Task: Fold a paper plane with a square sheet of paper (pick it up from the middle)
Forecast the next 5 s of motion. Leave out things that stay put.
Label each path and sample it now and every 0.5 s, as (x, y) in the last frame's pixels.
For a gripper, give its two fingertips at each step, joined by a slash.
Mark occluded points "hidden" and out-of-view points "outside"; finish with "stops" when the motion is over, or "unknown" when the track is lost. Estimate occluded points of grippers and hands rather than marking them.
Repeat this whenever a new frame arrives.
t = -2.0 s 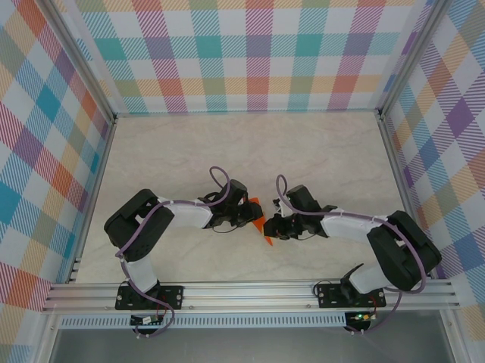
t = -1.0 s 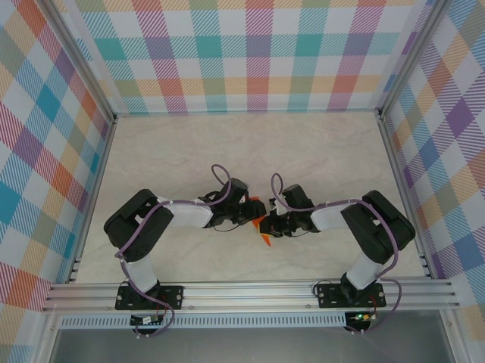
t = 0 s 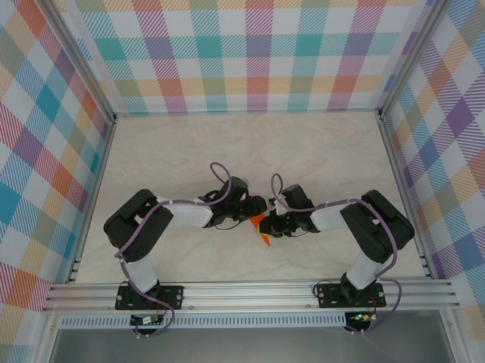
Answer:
robot's left gripper: (255, 211)/(265, 207) (257, 208)/(267, 203) (252, 208)/(262, 204) (244, 202)/(253, 197) (231, 193)/(241, 188) (248, 191)/(257, 187) (253, 208)/(262, 205) stops
robot's right gripper: (257, 232)/(258, 233) (257, 232)/(258, 232) (257, 232)/(258, 233) (257, 232)/(258, 233) (257, 232)/(258, 233) (257, 232)/(258, 233) (257, 232)/(258, 233) (255, 227)/(257, 228) (263, 238)/(265, 239) (269, 242)/(273, 243) (260, 229)/(264, 231)

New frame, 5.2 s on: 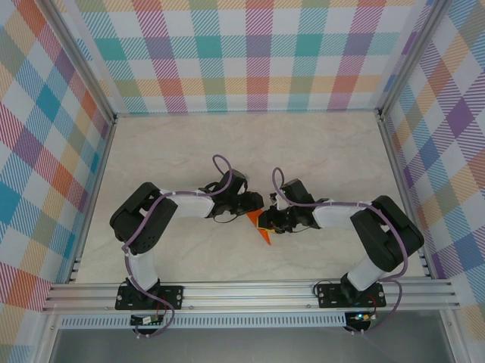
robot's left gripper: (253, 207)/(261, 205) (253, 207)/(261, 204) (251, 205)/(260, 203) (248, 202)/(257, 199) (248, 202)/(257, 199) (247, 203)/(256, 200) (243, 202)/(253, 199) (235, 196)/(245, 193) (220, 189)/(232, 185) (237, 201)/(253, 200) (239, 207)/(248, 206)
robot's right gripper: (257, 226)/(261, 228) (257, 227)/(260, 229) (258, 228)/(260, 229) (258, 230)/(261, 231) (250, 221)/(253, 222) (252, 227)/(254, 228) (253, 227)/(254, 228) (253, 227)/(254, 228) (253, 229)/(257, 230) (283, 215)/(292, 218) (280, 223)/(290, 227)

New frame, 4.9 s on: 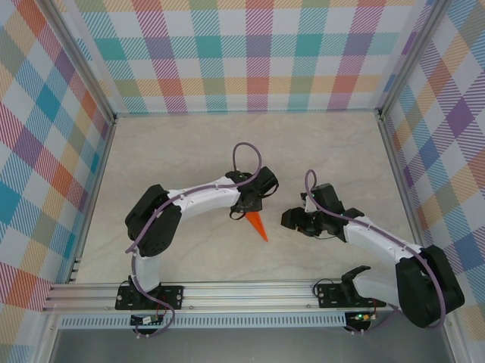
orange paper plane: (249, 213) (249, 215) (248, 217) (248, 217) (248, 217) (248, 217) (247, 218) (249, 215) (253, 206) (258, 202) (259, 201)
robot's left gripper: (239, 205)/(251, 205) (236, 211)/(237, 211) (230, 218)/(231, 218) (232, 217)/(232, 217) (231, 217)/(232, 217) (231, 217)/(232, 217) (230, 217)/(231, 217) (228, 217)/(232, 216) (214, 210)/(221, 208) (205, 215)/(213, 213) (205, 215)/(213, 213)
robot's right gripper: (281, 222)/(291, 226) (273, 223)/(283, 227) (257, 220)/(267, 223) (251, 217)/(261, 219) (248, 221)/(256, 222) (248, 227)/(256, 226) (250, 228)/(255, 227) (250, 228)/(253, 227) (261, 211)/(262, 211) (263, 210)/(264, 210) (262, 210)/(266, 209)

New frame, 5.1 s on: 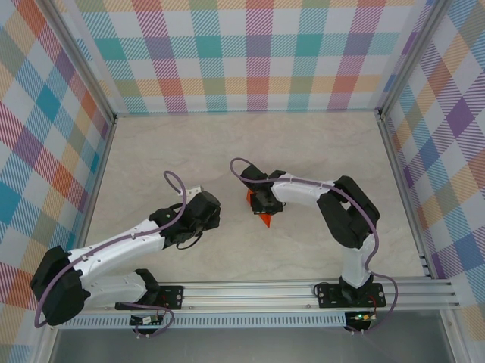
robot's left gripper: (205, 216)/(213, 213) (205, 217)/(213, 214) (205, 216)/(213, 214) (200, 213)/(213, 210) (183, 212)/(211, 206) (168, 212)/(196, 206) (155, 212)/(184, 205) (135, 195)/(162, 185) (146, 184)/(172, 179) (152, 182)/(178, 179) (153, 182)/(178, 179)
robot's right gripper: (262, 210)/(266, 210) (260, 209)/(266, 210) (259, 197)/(272, 197) (297, 189)/(321, 189) (332, 193)/(361, 197) (334, 182)/(360, 186) (319, 179)/(344, 180) stops

